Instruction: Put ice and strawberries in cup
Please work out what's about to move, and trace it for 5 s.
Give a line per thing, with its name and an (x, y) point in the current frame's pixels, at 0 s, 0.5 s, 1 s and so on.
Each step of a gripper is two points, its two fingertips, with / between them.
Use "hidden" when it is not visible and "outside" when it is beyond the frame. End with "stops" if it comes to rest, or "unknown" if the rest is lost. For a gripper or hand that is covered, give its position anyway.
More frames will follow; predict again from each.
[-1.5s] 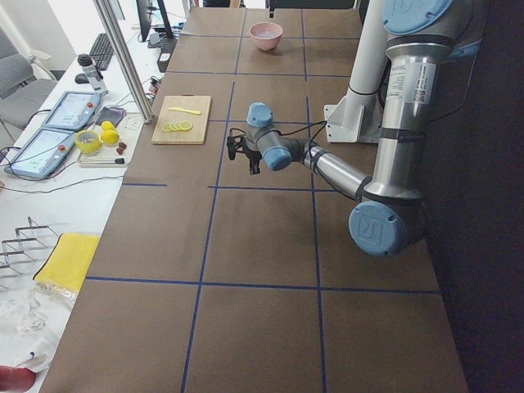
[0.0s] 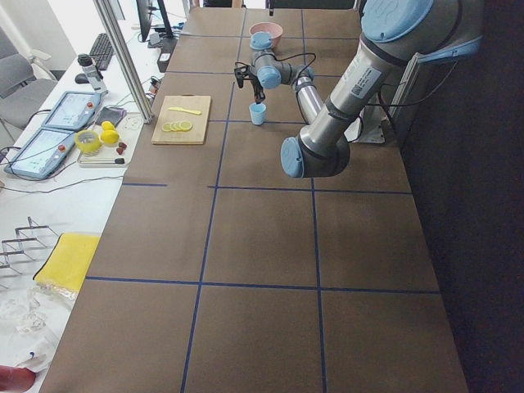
robot's left gripper: (259, 105)/(257, 100) (258, 109)/(255, 98) (256, 119)/(254, 107) (245, 169)/(249, 157) (241, 230)/(247, 212) (254, 275)/(259, 245) (259, 280)/(263, 250) (259, 278)/(263, 248) (255, 274)/(260, 245) (256, 277)/(261, 247) (259, 279)/(261, 249)
robot's right gripper: (272, 17)/(272, 11) (272, 17)/(272, 11) (271, 14)/(270, 8) (271, 6)/(269, 0) (270, 7)/(268, 1) (268, 7)/(266, 1) (271, 9)/(268, 2) stops

